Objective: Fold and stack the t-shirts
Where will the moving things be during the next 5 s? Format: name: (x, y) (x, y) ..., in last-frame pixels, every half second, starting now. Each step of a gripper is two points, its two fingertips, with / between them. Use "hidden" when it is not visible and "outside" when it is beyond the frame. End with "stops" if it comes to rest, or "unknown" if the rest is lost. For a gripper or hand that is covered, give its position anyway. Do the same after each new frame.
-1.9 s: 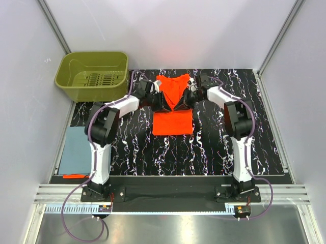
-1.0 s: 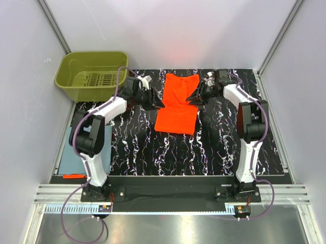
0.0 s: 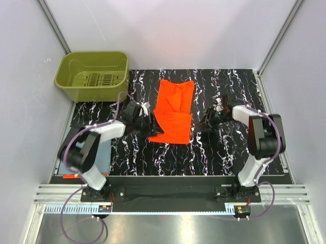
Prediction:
orange t-shirt: (173, 113) (173, 113) (173, 113) (173, 113) (173, 113) (173, 115) (173, 124) (175, 135) (176, 132) (176, 125) (176, 119)
robot's left gripper: (157, 134)/(163, 132) (144, 149)/(149, 142) (148, 143)/(151, 135) (149, 141)/(152, 134) (150, 140)/(152, 135) (151, 139)/(152, 138) (153, 151)/(153, 151) (155, 166)/(155, 166) (154, 149)/(154, 149) (162, 107)/(162, 107) (164, 94)/(164, 94)
robot's right gripper: (196, 127)/(198, 130) (186, 143)/(190, 150) (186, 138)/(188, 144) (185, 138)/(187, 144) (185, 139)/(188, 147) (185, 140)/(186, 143) (192, 153)/(192, 153) (198, 167)/(198, 167) (197, 156)/(197, 156) (196, 123)/(196, 123) (198, 108)/(198, 109)

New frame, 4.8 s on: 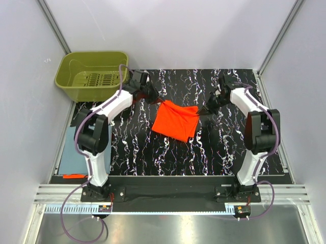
orange t-shirt: (176, 120) (176, 117) (177, 113) (178, 114) (179, 116) (179, 116) (179, 116) (179, 116) (178, 115) (178, 115) (178, 112)
robot's left gripper: (163, 100)/(163, 100) (157, 92)/(163, 88) (153, 99)/(161, 98) (157, 124)/(163, 123) (155, 123)/(163, 121) (159, 107)/(166, 105) (160, 105)/(166, 103) (161, 102)/(163, 101) (160, 101)/(164, 100) (161, 99)/(161, 99) (159, 99)/(159, 99)
robot's right gripper: (197, 115)/(197, 115) (206, 88)/(210, 93) (203, 99)/(210, 107) (202, 113)/(209, 120) (202, 112)/(207, 118) (195, 100)/(200, 104) (196, 101)/(199, 104) (197, 100)/(197, 100) (196, 102)/(199, 104) (197, 101)/(197, 101) (197, 96)/(197, 96)

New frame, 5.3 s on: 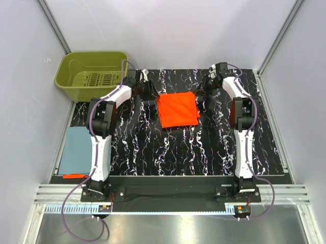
robot's left gripper: (155, 98)/(159, 97) (155, 113)/(162, 111) (163, 124)/(168, 123) (161, 125)/(166, 124) (163, 125)/(163, 125) (160, 131)/(160, 131) (156, 124)/(160, 122) (158, 127)/(162, 125) (161, 127)/(162, 127) (161, 131)/(161, 131) (155, 129)/(159, 127)
robot's right gripper: (193, 93)/(195, 95) (195, 104)/(200, 108) (194, 109)/(197, 111) (193, 112)/(196, 114) (195, 112)/(196, 113) (197, 114)/(197, 114) (195, 117)/(199, 119) (195, 119)/(197, 120) (195, 121)/(195, 121) (198, 122)/(198, 122) (202, 122)/(206, 123)

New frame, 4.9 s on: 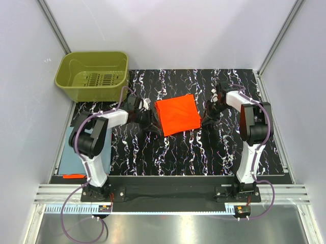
orange t-shirt: (178, 115) (178, 115) (178, 115) (178, 115) (178, 115) (178, 116) (177, 117) (173, 116) (153, 115) (124, 116) (104, 118)
robot's left gripper: (157, 130)/(161, 128) (141, 120)/(147, 118) (129, 126)/(136, 121) (128, 132)/(135, 122) (135, 129)/(141, 117) (153, 124)/(159, 112) (162, 121)/(167, 108) (165, 111)/(165, 110) (153, 103)/(153, 102) (118, 106)/(118, 106) (93, 107)/(93, 106)
robot's right gripper: (201, 123)/(203, 124) (185, 113)/(194, 111) (178, 145)/(179, 132) (172, 138)/(171, 130) (171, 130)/(171, 130) (171, 124)/(171, 124) (170, 119)/(170, 119) (170, 122)/(172, 115) (180, 128)/(192, 111) (187, 137)/(199, 121) (190, 141)/(201, 124)

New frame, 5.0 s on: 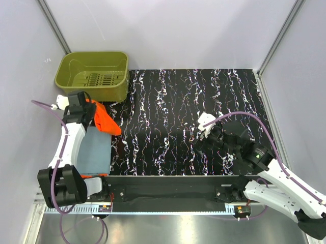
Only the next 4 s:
orange t-shirt: (102, 118) (94, 120) (94, 129) (94, 137) (94, 143) (91, 148) stops
robot's left gripper: (93, 107)/(93, 106) (79, 111)/(79, 110) (77, 122)/(77, 122) (78, 144)/(78, 144) (80, 157)/(80, 156) (75, 158)/(76, 139) (81, 146)/(84, 127) (118, 127)/(131, 115) (153, 147)/(156, 144)
robot's right gripper: (190, 141)/(201, 124) (189, 142)/(200, 125) (189, 143)/(200, 127) (187, 145)/(197, 129) (187, 148)/(196, 130) (187, 150)/(195, 133) (185, 151)/(194, 134) (182, 144)/(195, 133) (196, 144)/(204, 149)

